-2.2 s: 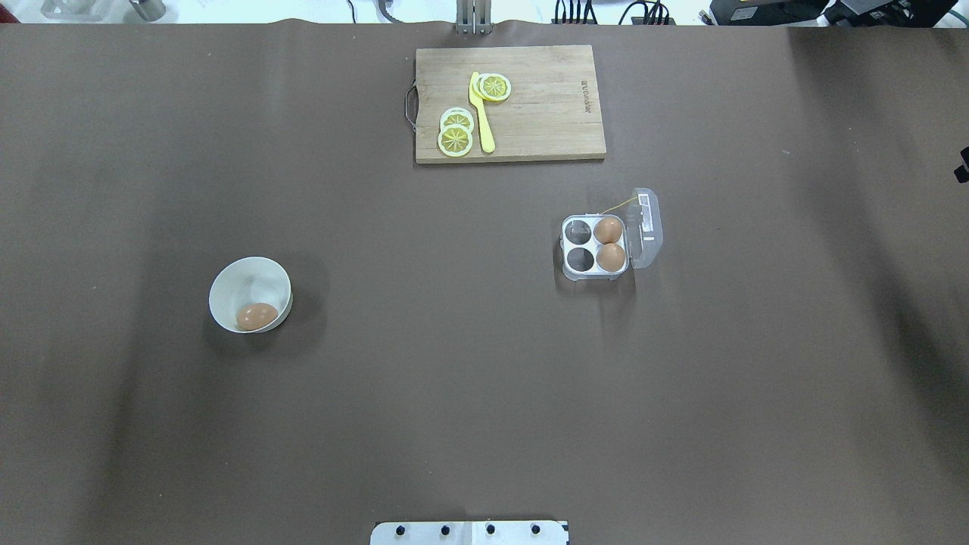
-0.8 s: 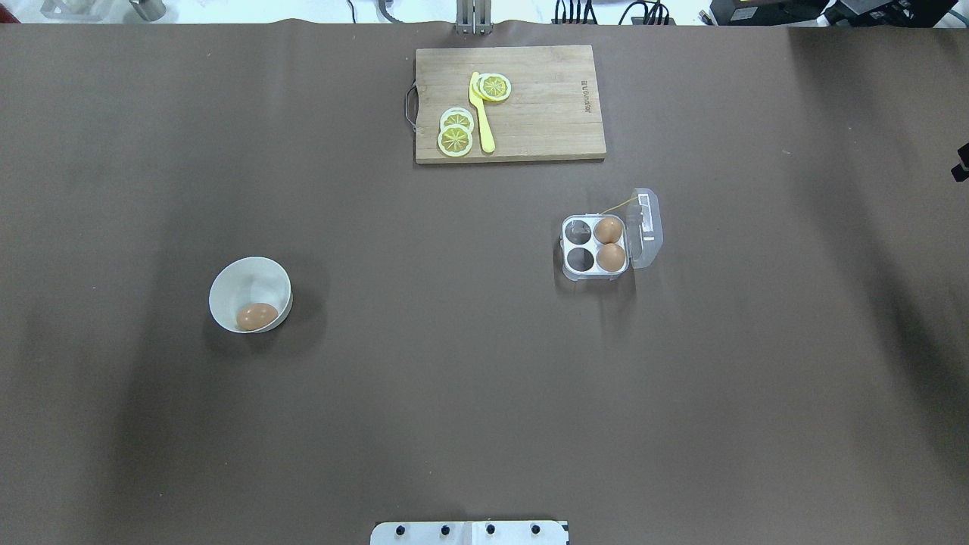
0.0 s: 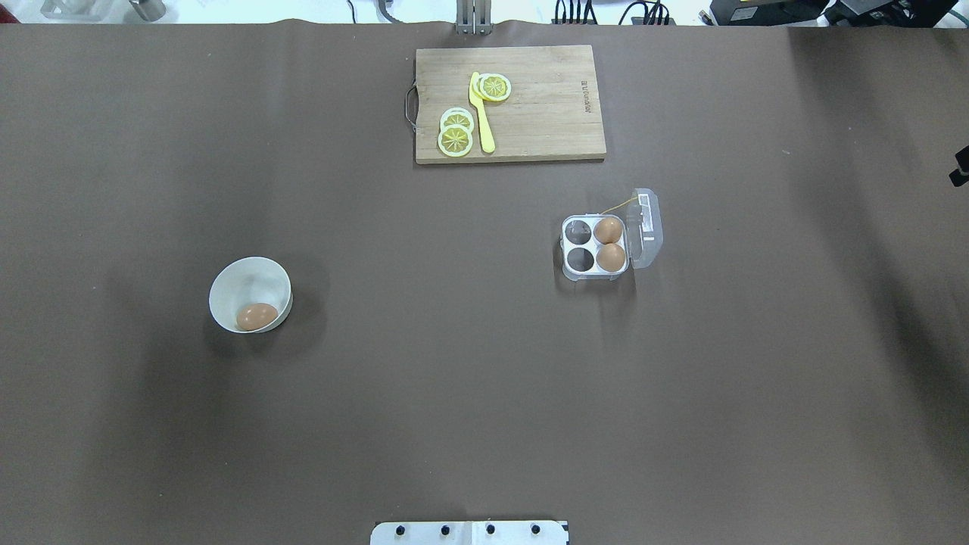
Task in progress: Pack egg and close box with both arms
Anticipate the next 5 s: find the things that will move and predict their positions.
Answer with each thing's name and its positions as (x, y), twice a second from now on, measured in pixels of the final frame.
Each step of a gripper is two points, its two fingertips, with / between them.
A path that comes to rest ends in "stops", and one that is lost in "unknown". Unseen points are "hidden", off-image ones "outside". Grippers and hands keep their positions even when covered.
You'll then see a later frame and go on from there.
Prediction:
robot's left gripper: outside (50, 167)/(71, 206) (128, 173)/(146, 213) (176, 197)/(189, 232) (207, 226)/(218, 264) (228, 254)/(238, 293) (236, 266)/(245, 306) (240, 268)/(250, 308) (243, 270)/(253, 310) (249, 281)/(259, 321) (247, 286)/(257, 325)
robot's right gripper: (964, 179)/outside (958, 185)/outside (955, 190)/outside (951, 193)/outside (950, 194)/outside (951, 195)/outside stops

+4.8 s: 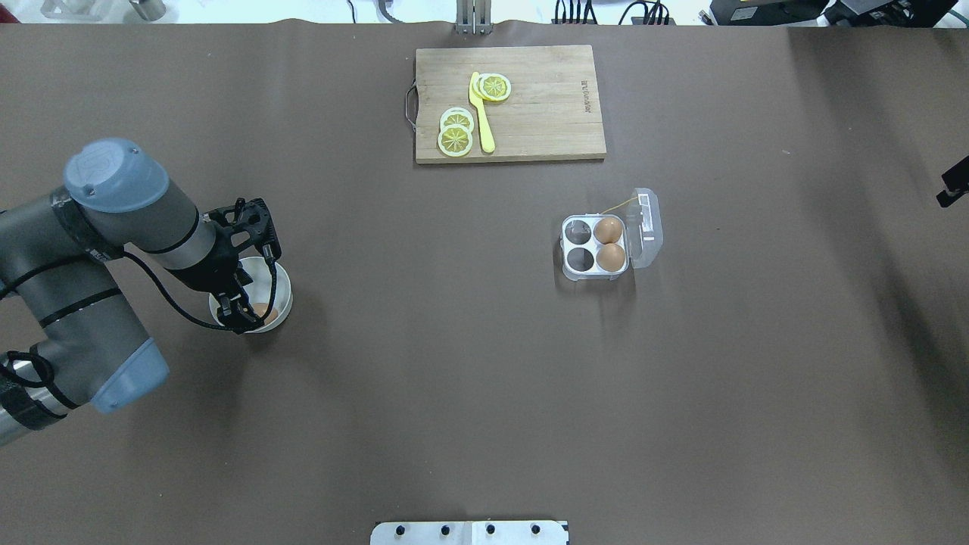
brown egg: (257, 313) (256, 310) (255, 307) (254, 304) (254, 303) (259, 301) (262, 300) (302, 282) (363, 257) (416, 243) (452, 242)
robot's left gripper: (248, 284)/(258, 324) (246, 287)/(257, 326) (247, 287)/(257, 326) (248, 293)/(256, 323) (249, 297)/(256, 320) (258, 295)/(264, 319) (267, 293)/(273, 317) (305, 277)/(313, 300) (356, 257)/(367, 278) (412, 240)/(428, 260) (473, 232)/(492, 250)

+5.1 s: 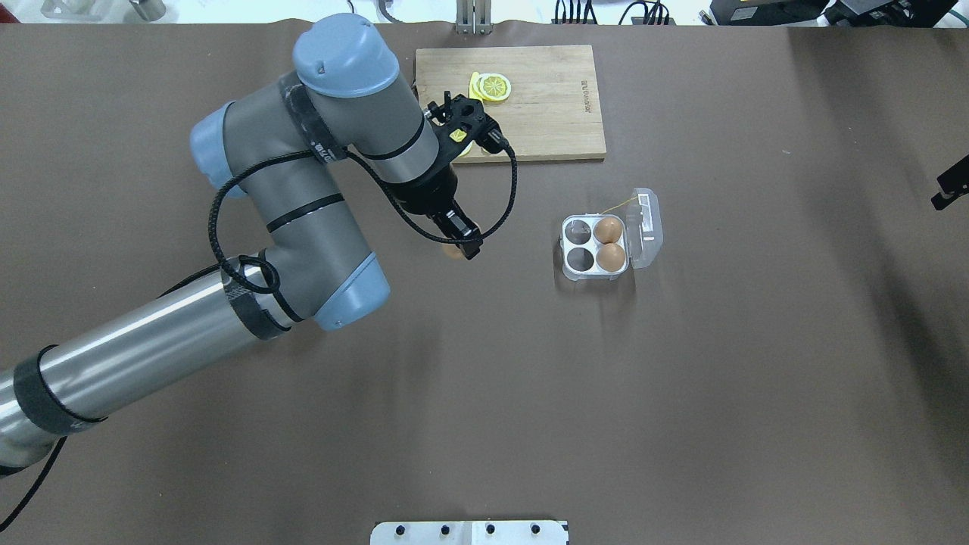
brown egg: (459, 242) (518, 226) (544, 221) (553, 243) (565, 265) (578, 267) (583, 265) (581, 258) stops
robot's left gripper: (484, 229)/(503, 248) (517, 214)/(537, 231) (534, 216)/(554, 234) (542, 236)/(562, 254) (559, 256)/(578, 275) (573, 259)/(593, 278) (573, 251)/(594, 269) (573, 244)/(594, 261) (570, 238)/(592, 254) stops

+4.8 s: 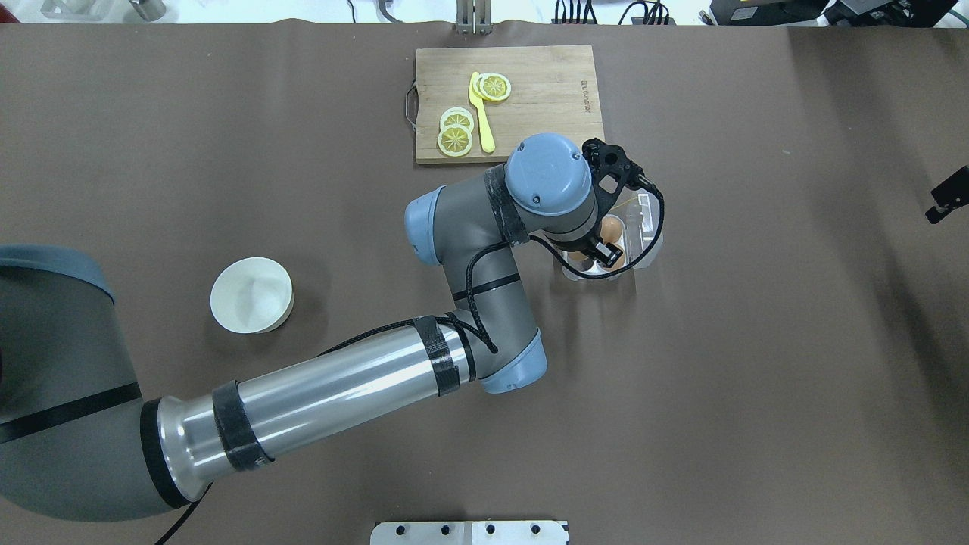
robot's left gripper: (572, 236)/(594, 253) (574, 237)/(597, 254) (568, 233)/(602, 258) (564, 223)/(610, 254) (525, 213)/(573, 243) (427, 207)/(474, 233) (299, 213)/(347, 243) (185, 218)/(233, 250) (80, 214)/(129, 249) outside/(30, 264) outside
robot's right gripper: (941, 218)/outside (941, 218)/outside (941, 218)/outside (940, 218)/outside (938, 217)/outside (908, 211)/(954, 213) (861, 212)/(886, 215) (811, 224)/(822, 226) (756, 241)/(758, 241) (711, 237)/(712, 237) (692, 230)/(692, 230)

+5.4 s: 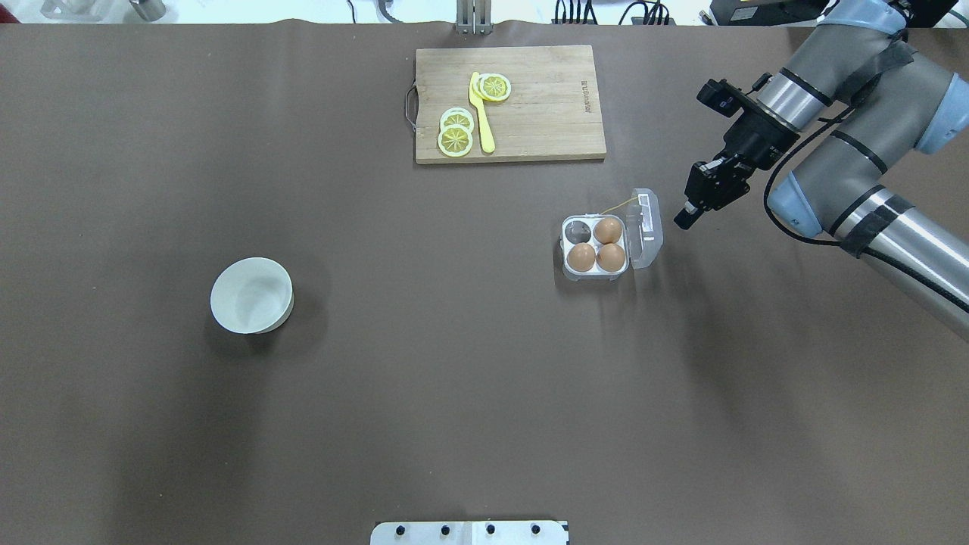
robot's right gripper: (680, 225)/(680, 225) (658, 235)/(658, 235) (652, 239)/(652, 239) (640, 233)/(640, 233) (632, 218)/(633, 218) (664, 166)/(686, 170) (749, 143)/(789, 146) (842, 132)/(890, 126) (936, 135)/outside outside outside

